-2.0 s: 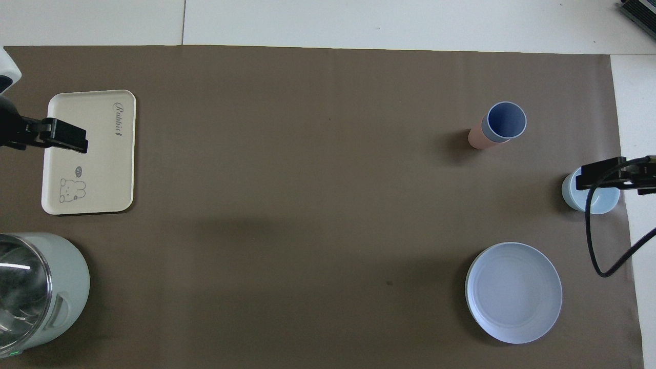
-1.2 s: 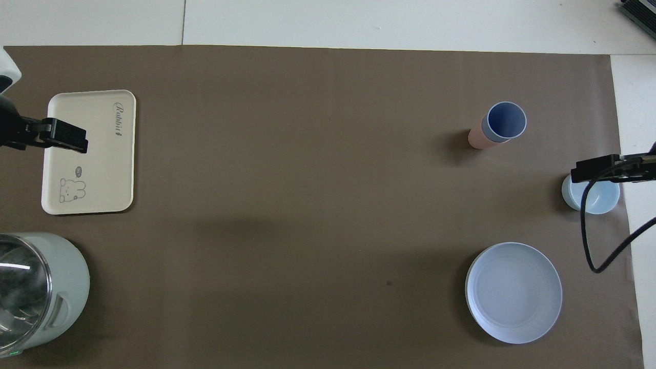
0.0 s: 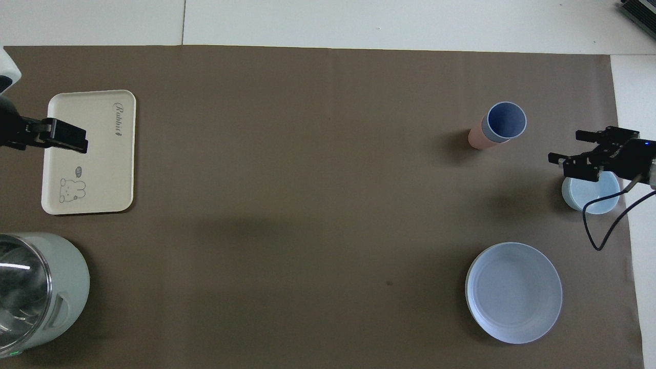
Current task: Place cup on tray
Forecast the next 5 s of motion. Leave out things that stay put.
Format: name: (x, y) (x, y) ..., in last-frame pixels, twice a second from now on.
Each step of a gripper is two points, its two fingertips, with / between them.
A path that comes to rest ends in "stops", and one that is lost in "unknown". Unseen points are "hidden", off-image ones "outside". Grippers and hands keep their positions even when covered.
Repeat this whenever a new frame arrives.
blue cup: (500, 124) (500, 124) (500, 123) (497, 117) (494, 120) (493, 122) (495, 117) (492, 89) (470, 90) (403, 124) (387, 141)
pink cup: (490, 129) (490, 129) (490, 129) (486, 127) (484, 128) (482, 129) (484, 126) (483, 108) (469, 107) (419, 151) (406, 164)
robot's left gripper: (81, 146)/(23, 143) (81, 146)/(23, 143) (81, 146)/(23, 143) (81, 146)/(23, 143) (81, 146)/(23, 143) (81, 146)/(23, 143) (81, 146)/(23, 143) (91, 143)/(36, 141) (185, 110)/(145, 131) (291, 68)/(261, 104) (343, 97)/(315, 126)
robot's right gripper: (576, 134)/(550, 155) (540, 124)/(518, 146) (519, 123)/(499, 145) (506, 117)/(485, 140) (501, 117)/(480, 141) (489, 118)/(470, 142) (490, 114)/(472, 135) (489, 92)/(466, 112) (477, 98)/(448, 118) (422, 130)/(394, 156) (414, 139)/(389, 171)

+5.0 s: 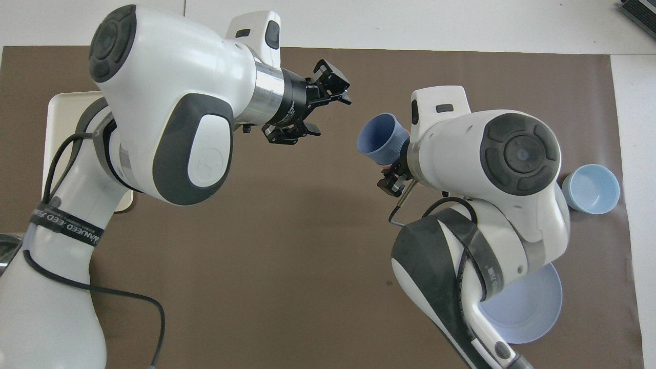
blue cup: (386, 141) (380, 141) (381, 139) (362, 124) (244, 75) (135, 76) (81, 107) (65, 128) (69, 135) stops
pink cup: (406, 165) hidden hidden hidden (412, 134) (458, 92) (495, 81) (492, 98) (490, 119) (488, 126) (488, 128)
robot's left gripper: (345, 99)/(317, 128) (370, 138)/(345, 159) (364, 147)/(360, 150) (349, 132)/(346, 134) (219, 77)/(217, 80) (107, 76)/(105, 77) (51, 106)/(49, 107) (40, 127)/(37, 128) (47, 126)/(36, 128) (33, 104)/outside (83, 102)/(32, 100)
robot's right gripper: (414, 139)/(389, 170) (410, 137)/(385, 170) (411, 137)/(387, 169) (411, 136)/(387, 168) (428, 121)/(400, 151) (474, 82)/(446, 109) (499, 68)/(474, 89) (502, 85)/(479, 104) (496, 112)/(476, 131) (496, 115)/(473, 137) (502, 110)/(477, 134)

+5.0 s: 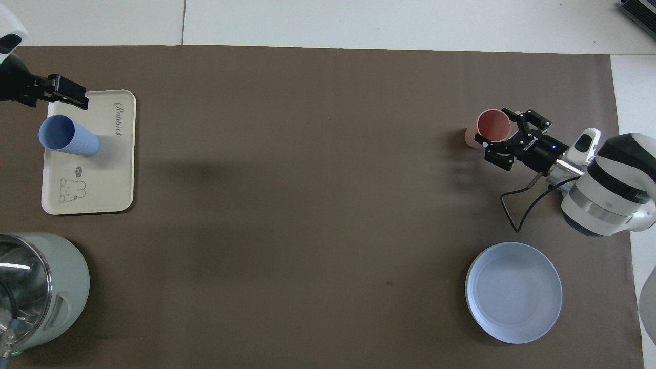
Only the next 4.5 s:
robot's left gripper: (82, 103)/(33, 101) (60, 134)/outside (71, 161)/(10, 159) (82, 173)/(24, 171) (85, 181)/(27, 178) (82, 177)/(25, 175) (70, 166)/(11, 166) (68, 163)/(9, 163) (76, 166)/(17, 165) (74, 165)/(16, 165)
robot's right gripper: (501, 111)/(476, 134) (506, 101)/(477, 120) (514, 91)/(481, 115) (540, 102)/(503, 127) (585, 141)/(538, 151) (620, 173)/(564, 172) (625, 173)/(569, 171) (639, 186)/(582, 182) stops

